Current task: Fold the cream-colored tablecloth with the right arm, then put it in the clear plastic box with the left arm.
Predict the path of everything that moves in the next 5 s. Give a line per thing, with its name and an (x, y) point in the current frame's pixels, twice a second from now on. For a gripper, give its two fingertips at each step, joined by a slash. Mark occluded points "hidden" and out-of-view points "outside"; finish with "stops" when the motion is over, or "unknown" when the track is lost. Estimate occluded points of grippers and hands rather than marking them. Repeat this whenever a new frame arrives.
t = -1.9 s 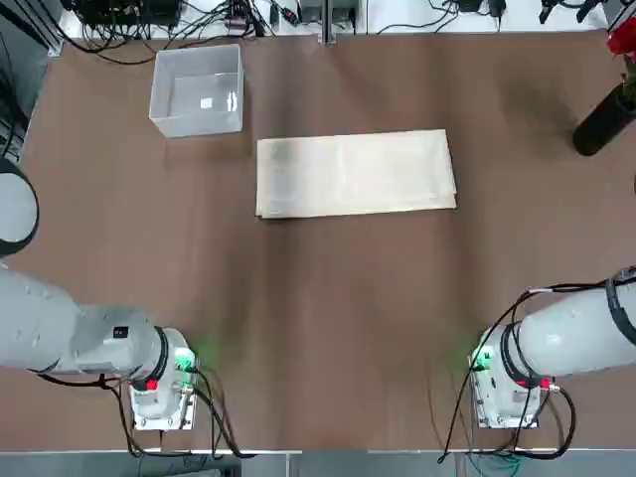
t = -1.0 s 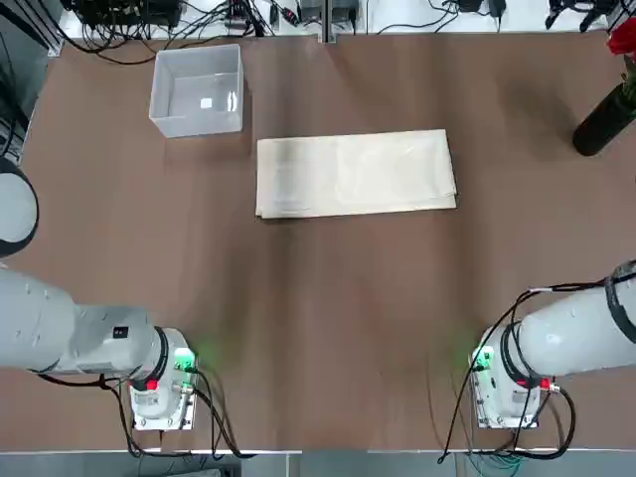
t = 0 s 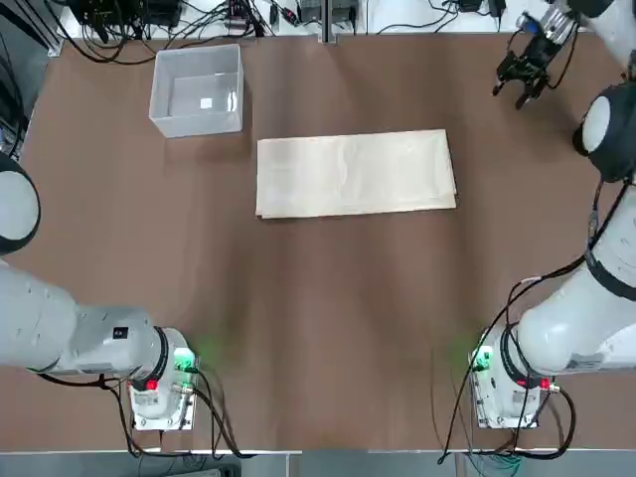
right gripper: (495, 94)/(518, 108) (472, 112)/(494, 124) (461, 128)/(482, 139) (453, 139)/(474, 149) (439, 148)/(460, 158) (439, 153)/(460, 161) (434, 154)/(454, 160) (432, 156)/(450, 160) (432, 157)/(445, 158) (432, 157)/(441, 156) (432, 153)/(439, 152)

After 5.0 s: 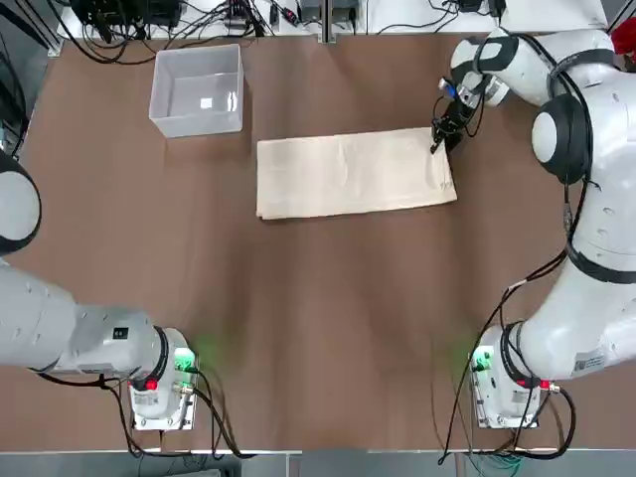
cream-colored tablecloth: (356, 173) (362, 169) (362, 168) (363, 167) (364, 166) (357, 166) (349, 166) (340, 165) (332, 165) (325, 167) (321, 169)
right gripper: (432, 153)/(439, 152) (435, 134)/(442, 132) (433, 128)/(440, 126) (431, 121)/(438, 119) (428, 114)/(436, 112) (410, 112)/(418, 110) (394, 109)/(402, 107) (381, 103)/(388, 102) (366, 102)/(373, 101) (351, 106)/(358, 106) (342, 110)/(348, 110)

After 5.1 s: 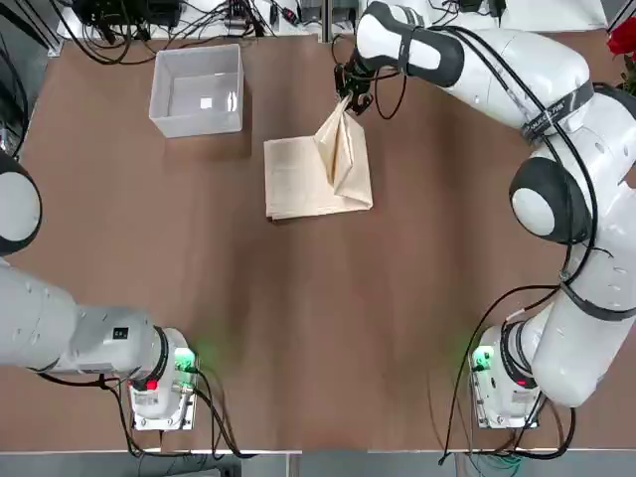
right gripper: (341, 109)/(347, 110) (339, 115)/(345, 116) (339, 118)/(345, 119) (337, 131)/(343, 132) (335, 141)/(341, 142) (334, 142)/(340, 143) (329, 143)/(335, 144) (320, 147)/(326, 148) (316, 145)/(322, 146) (312, 145)/(318, 146) (310, 146)/(315, 147)

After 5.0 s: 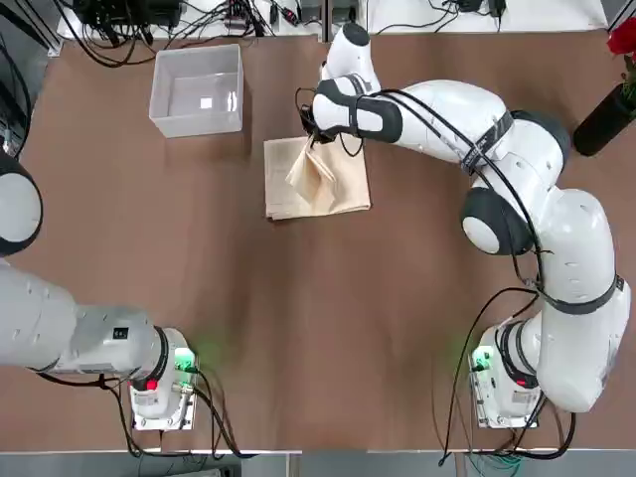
left gripper: (117, 45)/(149, 44) (121, 47)/(153, 45) (129, 53)/(161, 51) (133, 57)/(165, 54) (136, 61)/(168, 57) (139, 62)/(170, 57) (162, 92)/(191, 87) (184, 122)/(212, 118) (205, 142)/(231, 140) (229, 161)/(252, 160) (238, 173)/(261, 173)
right gripper: (310, 146)/(315, 147) (309, 144)/(314, 145) (308, 143)/(313, 144) (305, 137)/(310, 139) (299, 128)/(308, 136) (294, 119)/(303, 129) (319, 100)/(329, 109) (344, 80)/(355, 89) (400, 50)/(413, 58) (475, 27)/(492, 34) (511, 11)/(541, 17)

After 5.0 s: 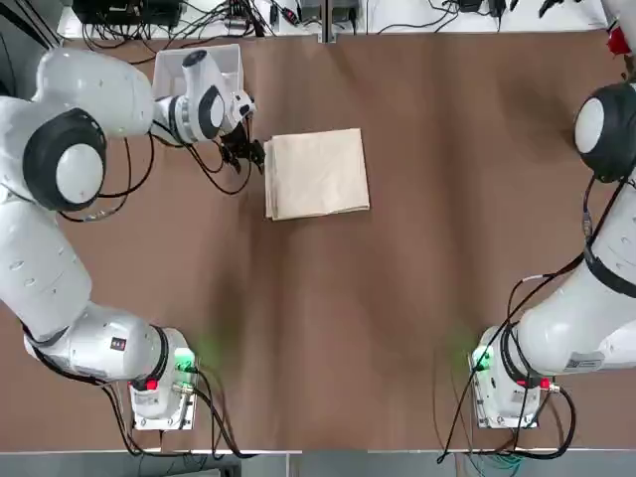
cream-colored tablecloth: (317, 174) (317, 174) (317, 174) (317, 174) (311, 173) (301, 172) (290, 170) (282, 170) (292, 179) stops
left gripper: (238, 173)/(261, 173) (254, 177)/(277, 176) (263, 171)/(283, 169) (268, 174)/(281, 173) (266, 169)/(274, 169) (258, 160)/(264, 159) (252, 149)/(257, 147) (260, 139)/(265, 137) (290, 150)/(297, 148) (297, 134)/(314, 129) (288, 125)/(316, 118)
right gripper: (511, 11)/(541, 17) outside (566, 5)/(602, 7) outside outside outside outside outside outside outside outside

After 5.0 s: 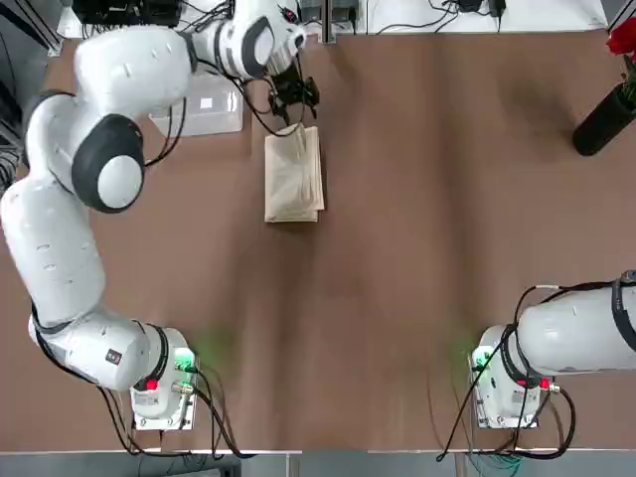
cream-colored tablecloth: (293, 175) (293, 175) (293, 175) (293, 175) (293, 175) (293, 175) (300, 175) (294, 171) (272, 151) (233, 119) (204, 93)
left gripper: (288, 125)/(316, 118) (258, 115)/(284, 107) (257, 133)/(280, 124) (257, 153)/(278, 143) (260, 165)/(280, 156) (270, 170)/(287, 164) (282, 170)/(291, 167) (279, 160)/(285, 157) (261, 135)/(266, 133) (226, 100)/(231, 98) (202, 74)/(207, 72)

